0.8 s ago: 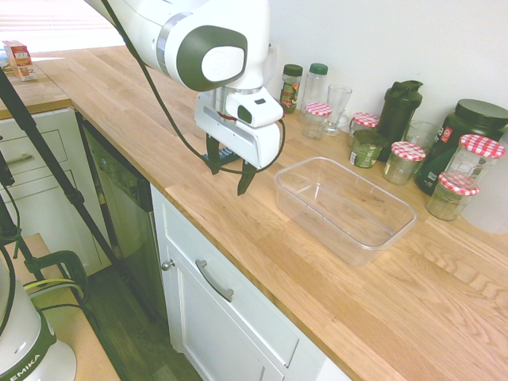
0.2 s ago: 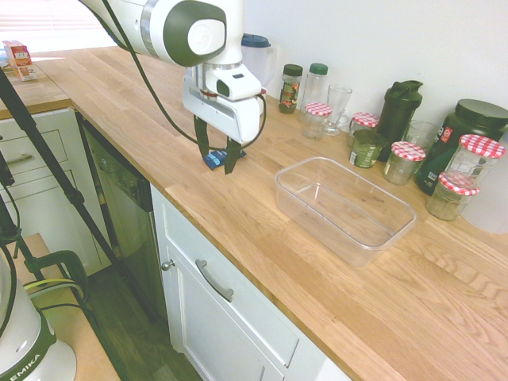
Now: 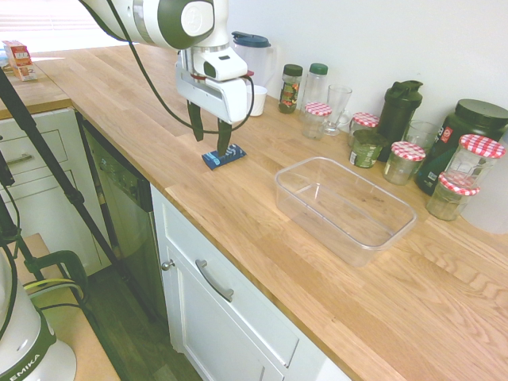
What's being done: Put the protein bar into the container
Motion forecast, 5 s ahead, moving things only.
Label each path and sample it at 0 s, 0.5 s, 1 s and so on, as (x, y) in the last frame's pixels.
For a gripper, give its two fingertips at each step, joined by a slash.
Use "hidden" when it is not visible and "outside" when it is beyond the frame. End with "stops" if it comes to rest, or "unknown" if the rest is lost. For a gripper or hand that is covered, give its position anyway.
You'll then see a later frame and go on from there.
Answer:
blue protein bar: (224, 156) (224, 156) (224, 156) (224, 156) (224, 156) (224, 156) (224, 156) (232, 141) (250, 125) (293, 143) (313, 175)
gripper: (224, 156)/(203, 141) (225, 145)/(207, 133) (234, 160)/(216, 148) (242, 159)/(225, 146) (243, 158)/(226, 147) (243, 159)/(225, 147) (237, 157)/(228, 151) (237, 152)/(231, 148) (266, 122)/(260, 118) (311, 144)/(304, 138) (327, 173)/(319, 166)

